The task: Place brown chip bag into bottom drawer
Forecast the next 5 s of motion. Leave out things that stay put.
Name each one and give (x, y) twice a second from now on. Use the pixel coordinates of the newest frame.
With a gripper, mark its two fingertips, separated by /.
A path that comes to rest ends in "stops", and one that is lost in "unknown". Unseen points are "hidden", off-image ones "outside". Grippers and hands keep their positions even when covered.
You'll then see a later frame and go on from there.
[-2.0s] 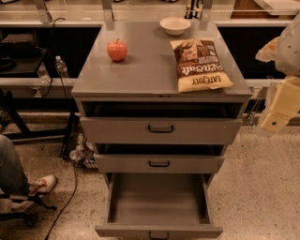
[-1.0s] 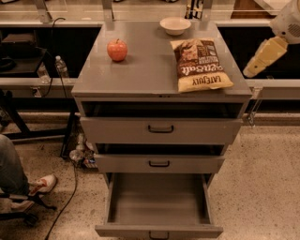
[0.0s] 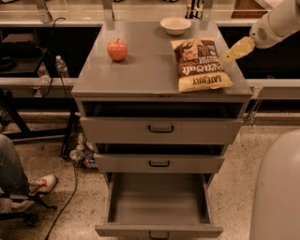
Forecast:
brown chip bag: (200, 65) (200, 65) (200, 65) (200, 65) (200, 65) (199, 65) (208, 65) (222, 65) (225, 73) (224, 91) (222, 123)
robot gripper: (220, 62)/(221, 61) (209, 63)/(210, 63) (199, 65)/(202, 65) (198, 67)/(201, 67) (196, 69)/(200, 68) (197, 68)/(200, 69) (208, 65)/(209, 66) (221, 61)/(222, 62) (225, 70)/(226, 70) (223, 89)/(225, 89) (221, 118)/(222, 118)

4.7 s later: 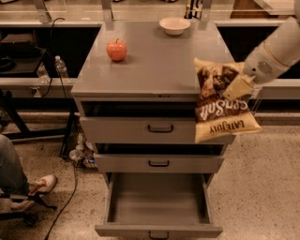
brown chip bag: (224, 100) (221, 127) (219, 141) (214, 160) (207, 181) (202, 194) (200, 195) (191, 201) (177, 204) (171, 203) (166, 203)
robot gripper: (223, 98)/(225, 98) (220, 123)/(221, 122) (218, 137)/(219, 136) (214, 156)/(215, 155) (207, 179)/(209, 178) (202, 193)/(203, 192) (200, 195)/(202, 194) (193, 199)/(194, 199) (179, 201)/(180, 201) (173, 200)/(175, 200) (168, 199)/(169, 200)

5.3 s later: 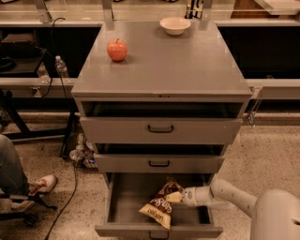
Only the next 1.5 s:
brown chip bag: (163, 203) (166, 204) (168, 204) (177, 205)
robot gripper: (165, 198)/(166, 199) (161, 197)/(166, 202) (160, 195)/(167, 204) (175, 197)/(181, 206)

